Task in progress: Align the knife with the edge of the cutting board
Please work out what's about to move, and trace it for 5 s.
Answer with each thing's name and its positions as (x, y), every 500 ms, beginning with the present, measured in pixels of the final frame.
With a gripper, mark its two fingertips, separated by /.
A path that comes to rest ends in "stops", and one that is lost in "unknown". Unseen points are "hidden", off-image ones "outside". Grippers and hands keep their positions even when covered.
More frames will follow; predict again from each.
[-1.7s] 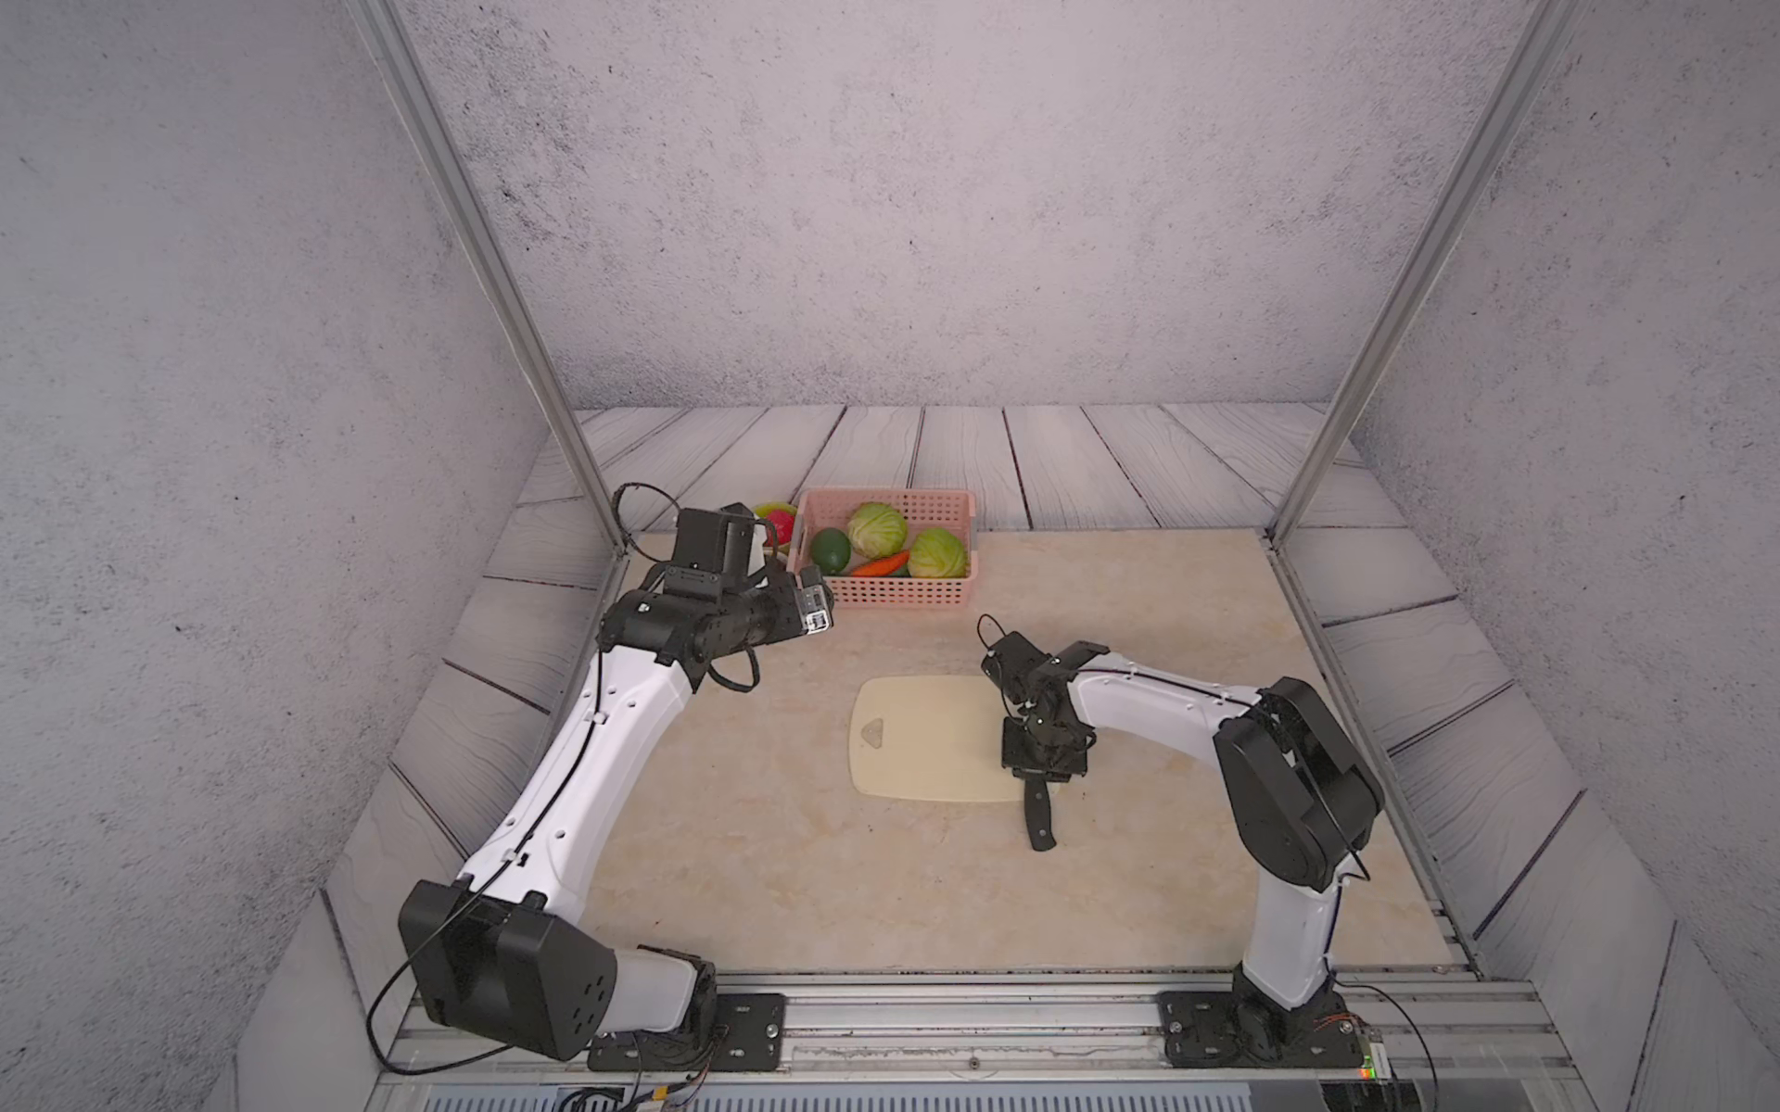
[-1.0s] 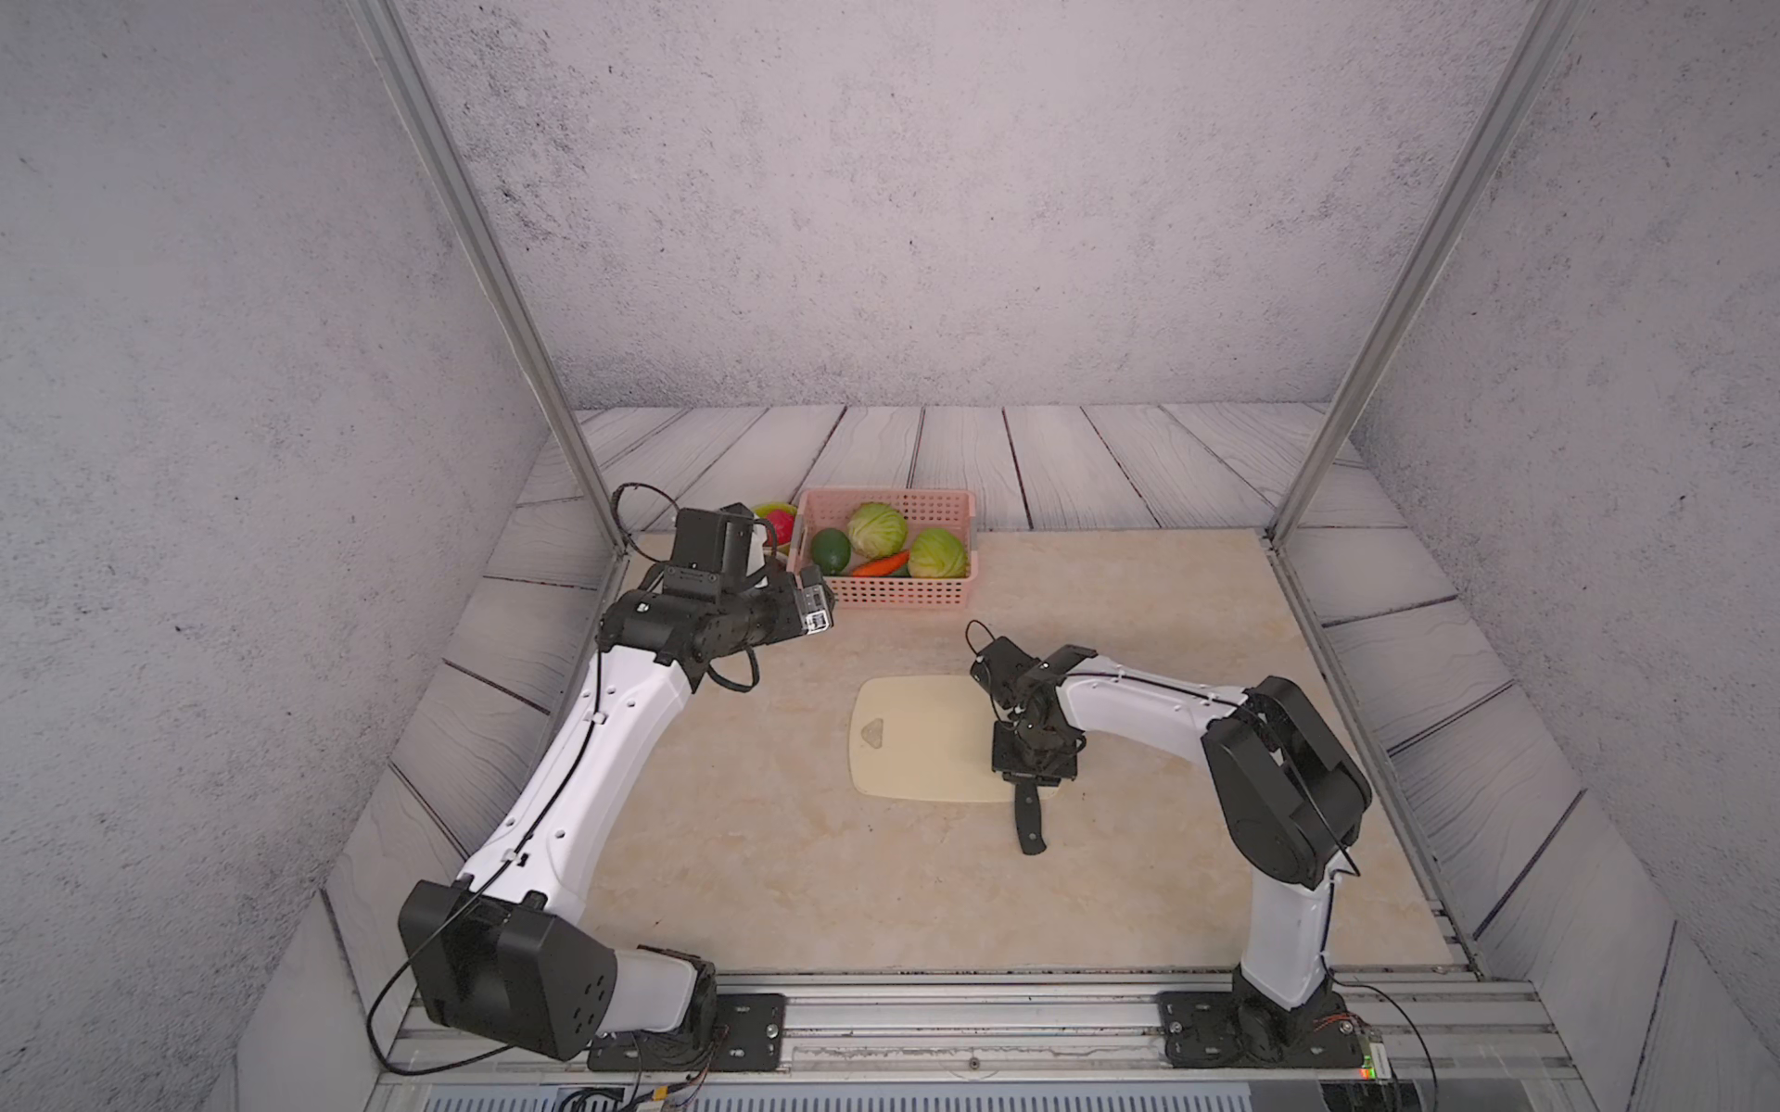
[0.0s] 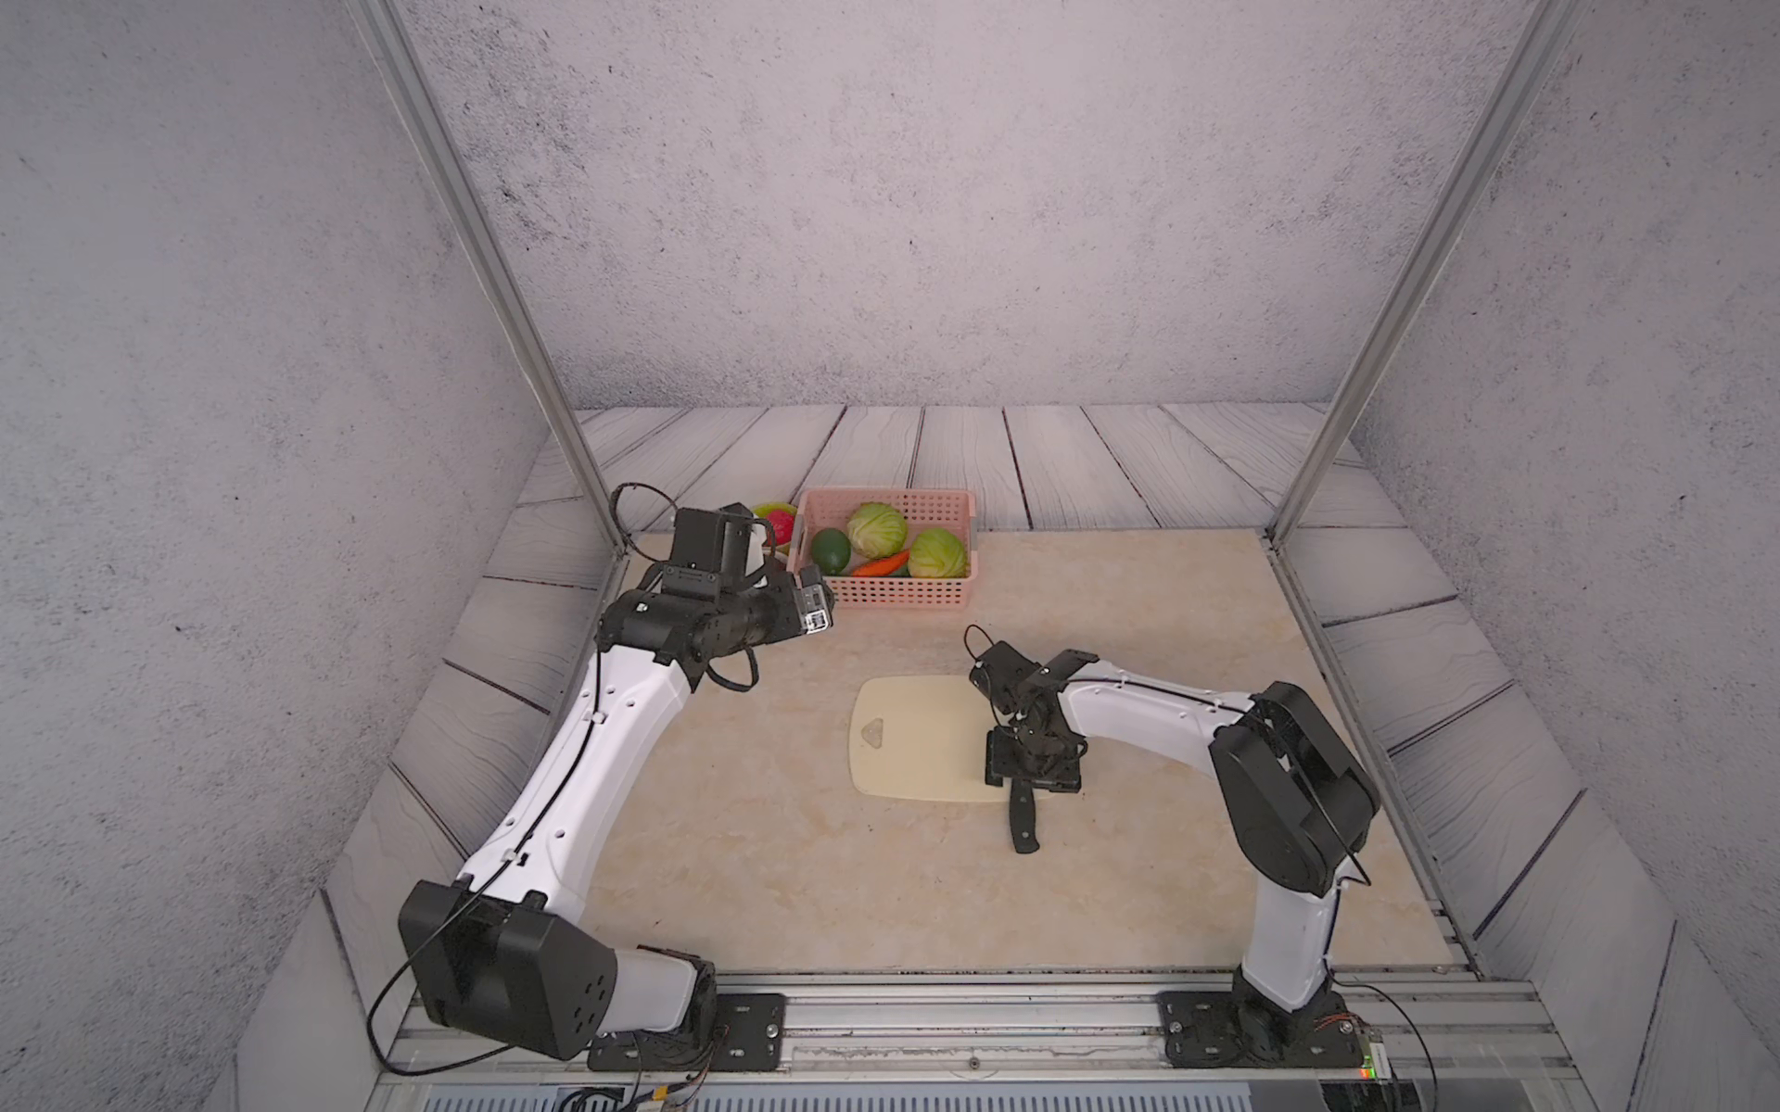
robot's right gripper: (997, 781)/(1049, 787) (1002, 805)/(1052, 807) (1000, 808)/(1038, 809) (1007, 809)/(1034, 809) (1011, 811)/(1037, 810) (1009, 815)/(1034, 815) (1010, 821)/(1035, 821) stops

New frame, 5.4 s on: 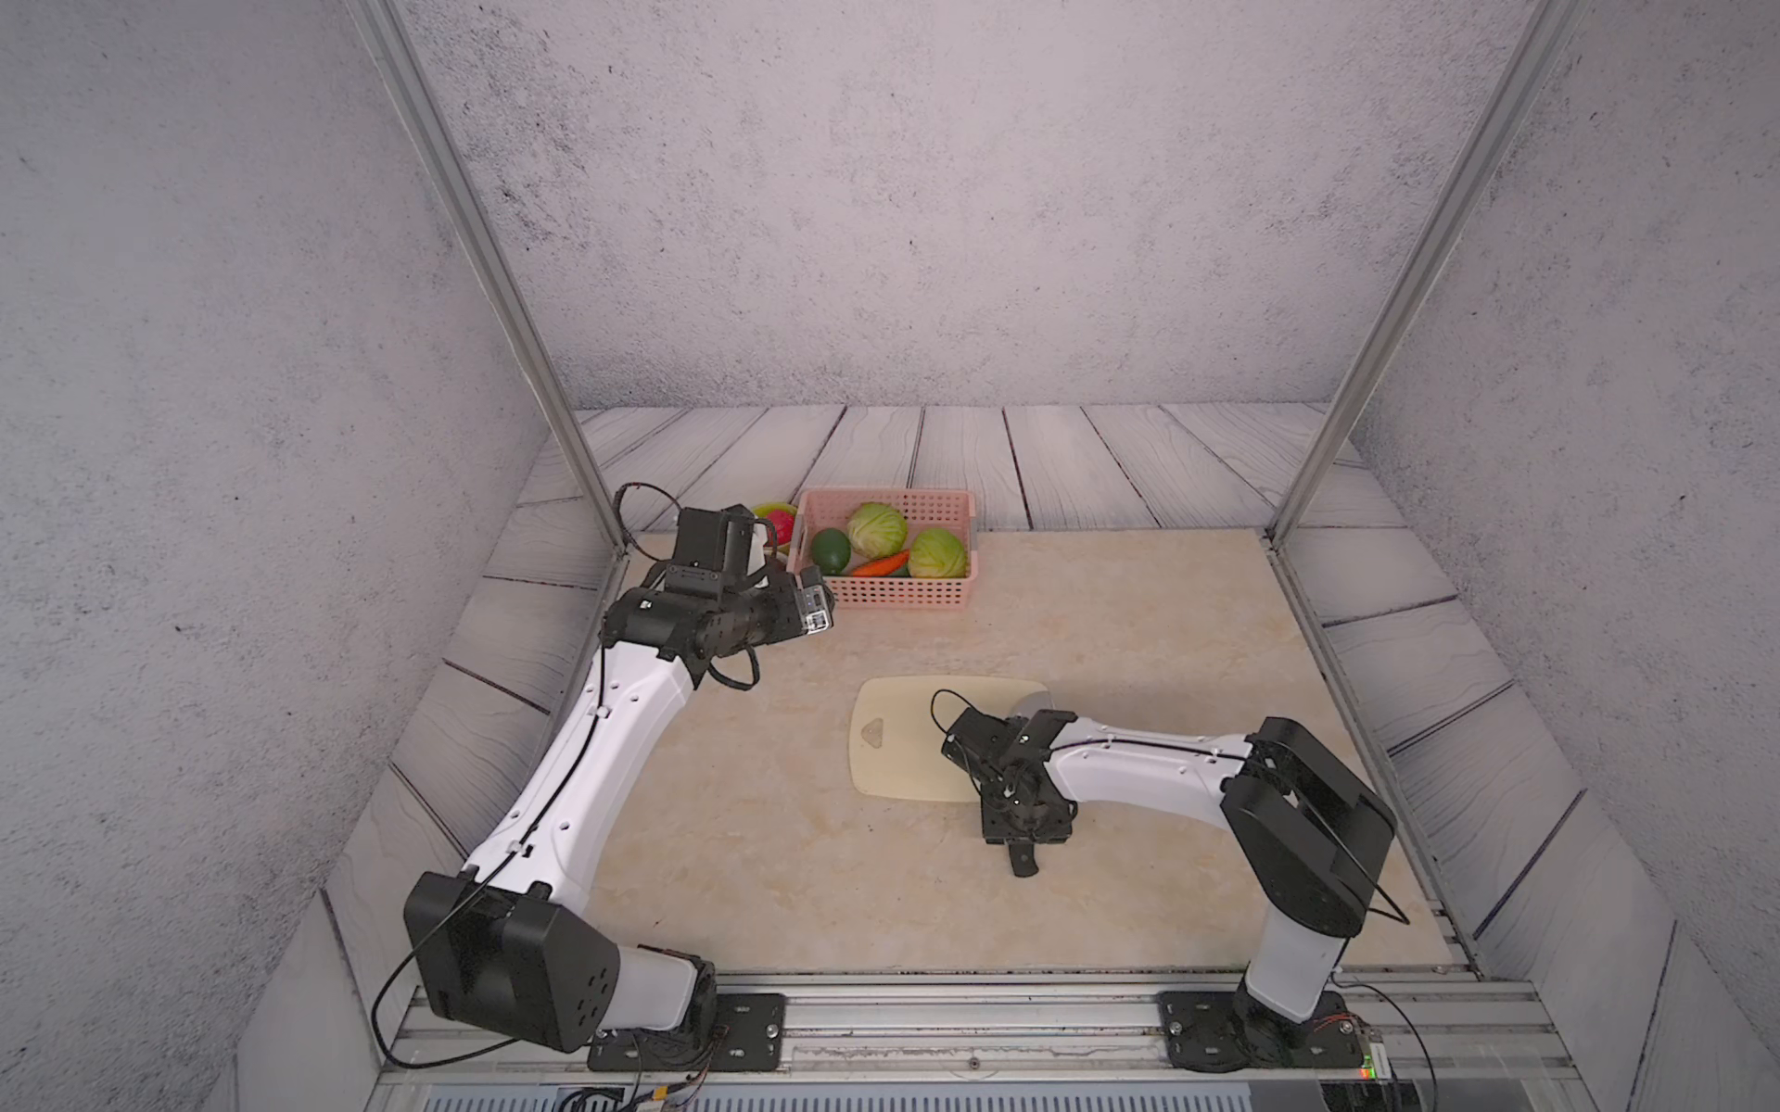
robot's right gripper: (1000, 830)/(1038, 830) (1006, 831)/(1043, 830) (1008, 830)/(1046, 828) (1004, 827)/(1046, 825) (997, 814)/(1062, 809) (1002, 779)/(1079, 772) (993, 786)/(1060, 779) (996, 798)/(1052, 795) stops

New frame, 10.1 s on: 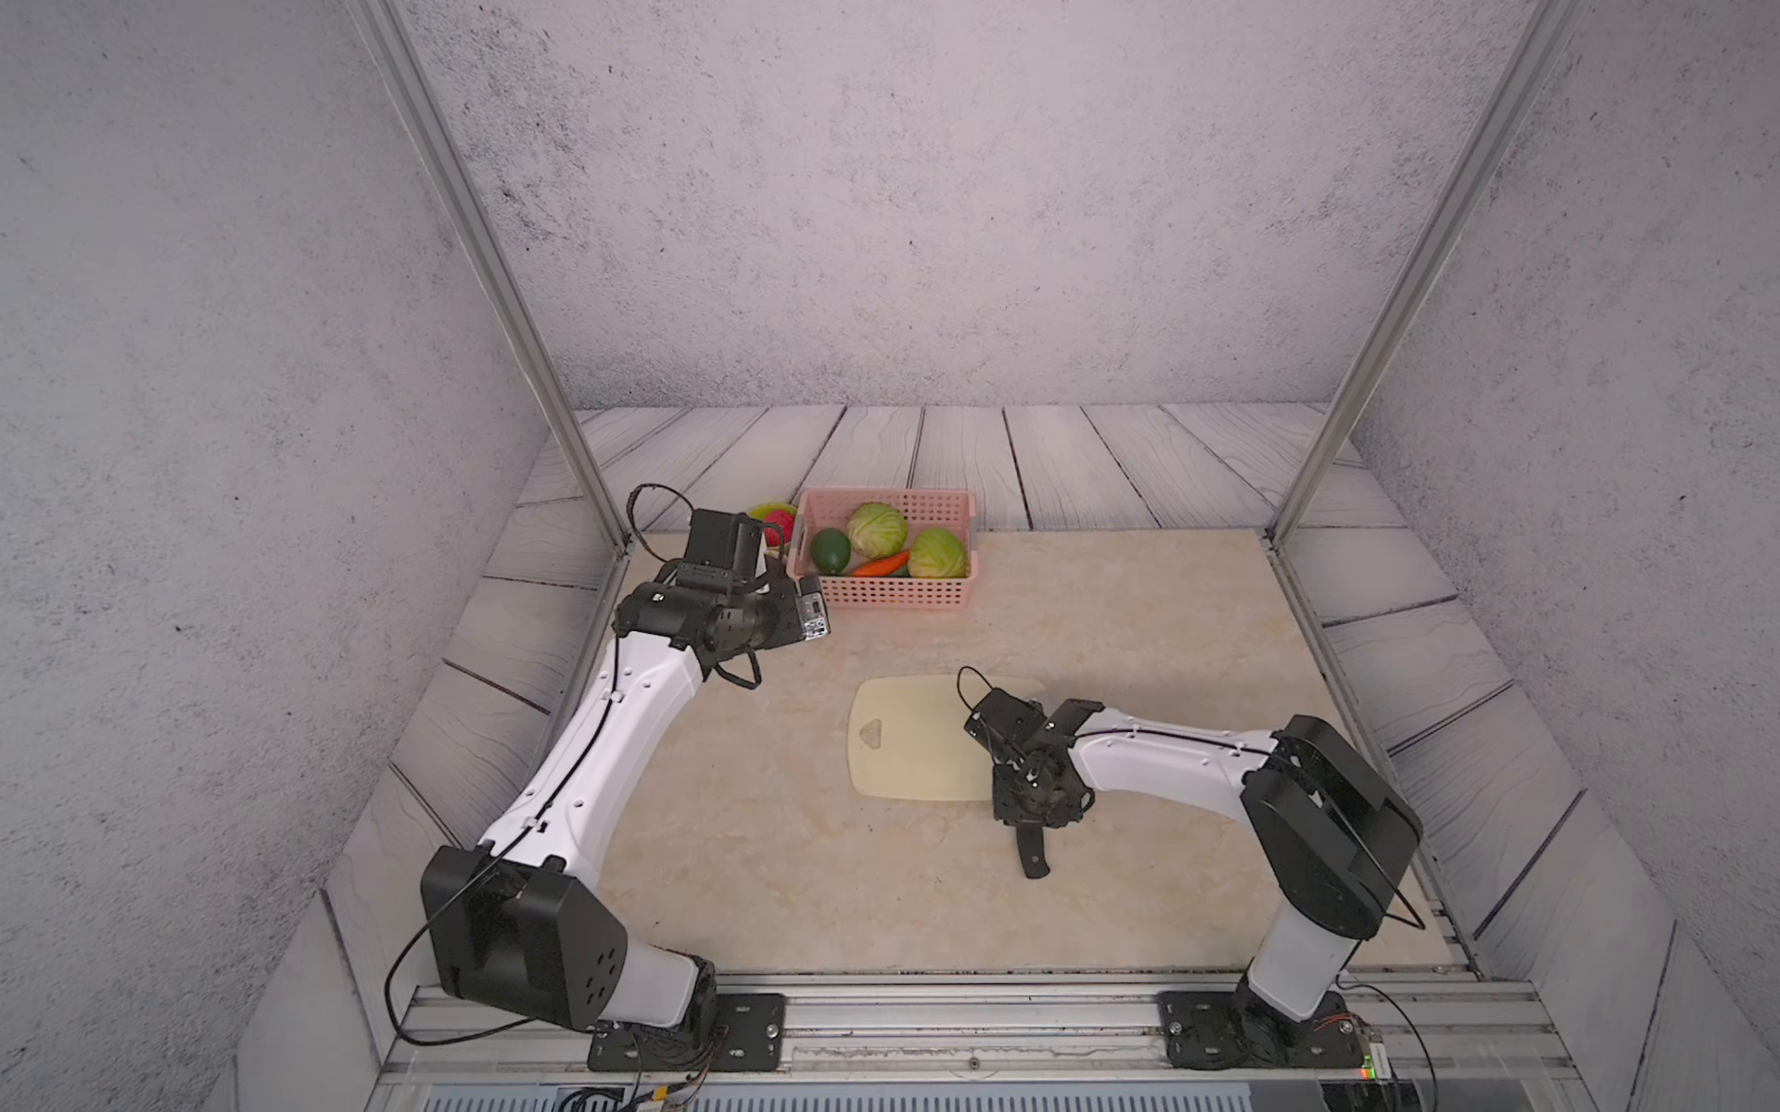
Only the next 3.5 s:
robot's left gripper: (752, 627)/(822, 609) (752, 627)/(822, 609) (750, 627)/(821, 609) (738, 630)/(810, 614) (674, 643)/(751, 624) (666, 658)/(740, 644) (671, 663)/(744, 654) (675, 675)/(746, 669)
robot's right gripper: (1013, 811)/(1036, 812) (1004, 811)/(1046, 812) (994, 791)/(1067, 792) (1070, 704)/(1145, 716) (1162, 669)/(1238, 694) (1197, 680)/(1267, 710) stops

